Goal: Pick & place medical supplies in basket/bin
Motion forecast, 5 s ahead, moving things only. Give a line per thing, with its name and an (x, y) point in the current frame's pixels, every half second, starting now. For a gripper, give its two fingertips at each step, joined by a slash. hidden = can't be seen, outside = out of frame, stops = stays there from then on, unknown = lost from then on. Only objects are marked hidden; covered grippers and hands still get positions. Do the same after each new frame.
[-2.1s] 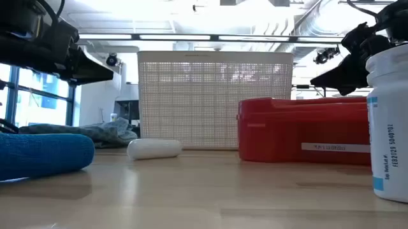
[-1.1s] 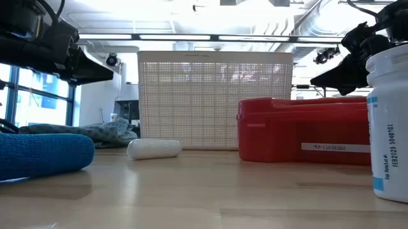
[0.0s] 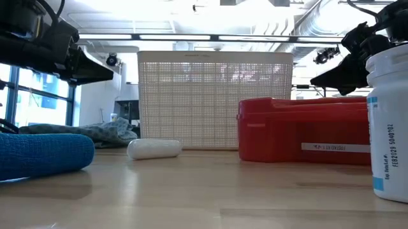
robot's left gripper: (114, 78)/(114, 74) (114, 78)/(114, 74) (115, 69)/(116, 63) (116, 43)/(114, 29) (113, 43)/(111, 28) (106, 34)/(103, 20) (118, 22)/(123, 11) (145, 8)/outside outside (152, 4)/outside (152, 7)/outside
robot's right gripper: (310, 82)/(310, 82) (310, 83)/(310, 83) (310, 83)/(310, 83) (310, 81)/(310, 81) (314, 11)/(314, 11) (324, 22)/(324, 22) (324, 11)/(329, 18) (323, 30)/(336, 36) (316, 64)/(332, 70) (308, 85)/(325, 92) (311, 93)/(332, 98)

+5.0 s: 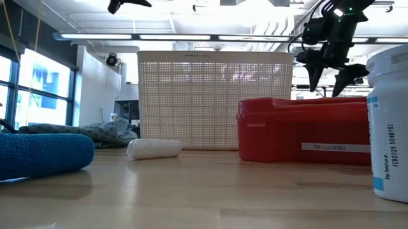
yellow supplement bottle: hidden hidden hidden hidden hidden hidden (325, 120) (310, 82) (276, 51) hidden hidden
robot's right gripper: (311, 93)/(332, 98) (312, 98)/(333, 103) (311, 106)/(333, 111) (310, 106)/(332, 110) (310, 107)/(331, 109) (314, 107)/(327, 108) (315, 105)/(328, 106) (306, 63)/(318, 68) (276, 25)/(286, 29) (238, 51)/(245, 54) (235, 92)/(243, 93)

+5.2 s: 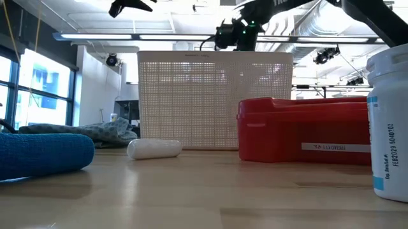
robot's right gripper: (233, 96)/(242, 97) (236, 100)/(247, 100) (234, 102)/(246, 102) (228, 103)/(241, 103) (227, 109)/(240, 109) (225, 103)/(239, 104) (220, 87)/(233, 89) (206, 96)/(214, 99) (206, 109)/(210, 110) (215, 113)/(215, 113) (224, 115)/(224, 115)

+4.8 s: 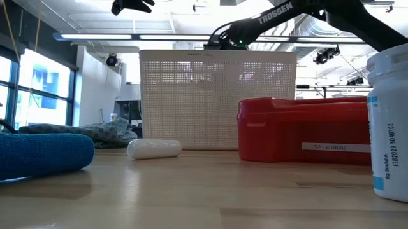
robot's right gripper: (222, 115)/(222, 115) (229, 116)/(229, 116) (220, 114)/(220, 114) (230, 117)/(230, 117) (232, 116)/(232, 116) (222, 81)/(222, 81) (208, 71)/(208, 71) (202, 101)/(202, 101) (204, 102)/(204, 102) (200, 100)/(200, 100) (209, 53)/(209, 53)

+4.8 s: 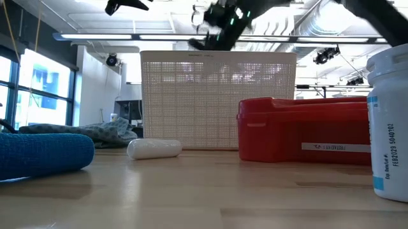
robot's left gripper: (149, 10)/(154, 0) (126, 19)/(132, 10) (100, 33)/(108, 25) (136, 6)/outside outside outside outside outside outside outside outside
robot's right gripper: (202, 78)/(202, 78) (233, 11)/(233, 11) outside outside outside outside (300, 3)/(302, 22) (318, 41)/(319, 56) (309, 45)/(305, 58) (311, 51)/(308, 62) (312, 51)/(308, 62)

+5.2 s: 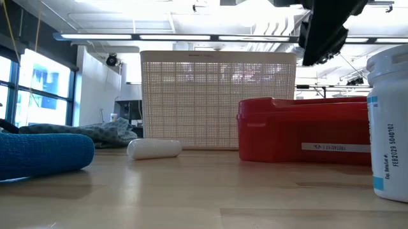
red first aid kit box: (317, 131) (317, 131) (317, 131) (318, 131) (319, 131) (319, 125) (319, 100) (320, 47) (305, 6) (264, 3) (231, 0)
robot's right gripper: (308, 56)/(305, 67) (314, 82)/(309, 97) (328, 92)/(320, 105) (322, 122)/(319, 130) (323, 129)/(322, 131) (328, 127)/(327, 129) (329, 87)/(328, 91) (333, 3)/(331, 10) outside outside outside

